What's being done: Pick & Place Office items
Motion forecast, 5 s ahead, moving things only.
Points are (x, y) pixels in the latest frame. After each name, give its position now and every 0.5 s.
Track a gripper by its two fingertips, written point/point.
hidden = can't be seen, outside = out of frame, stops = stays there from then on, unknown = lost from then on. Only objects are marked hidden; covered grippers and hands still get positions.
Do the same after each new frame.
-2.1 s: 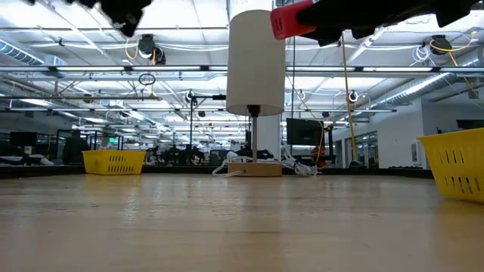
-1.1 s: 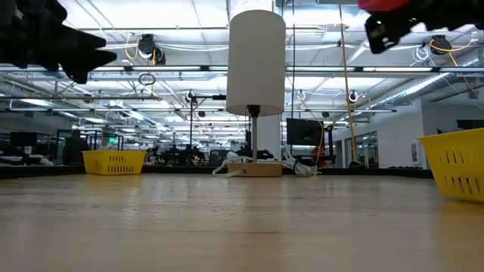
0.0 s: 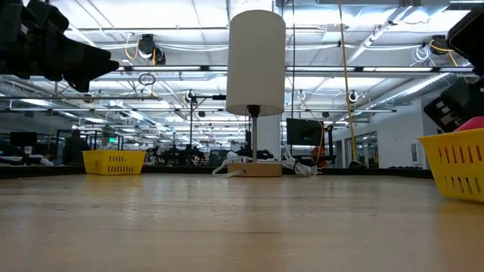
robot's right gripper: outside/(471, 88) outside outside outside (390, 18)/(400, 31) (392, 30)/(407, 40) (371, 46)/(376, 56) (374, 72)/(369, 80) (385, 80)/(373, 89) (393, 76)/(376, 88) (392, 85)/(376, 97)

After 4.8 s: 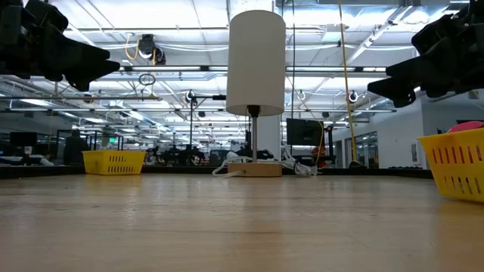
robot's right gripper: (393, 84)/(376, 95) (396, 74)/(377, 89) (404, 58)/(379, 74) stops

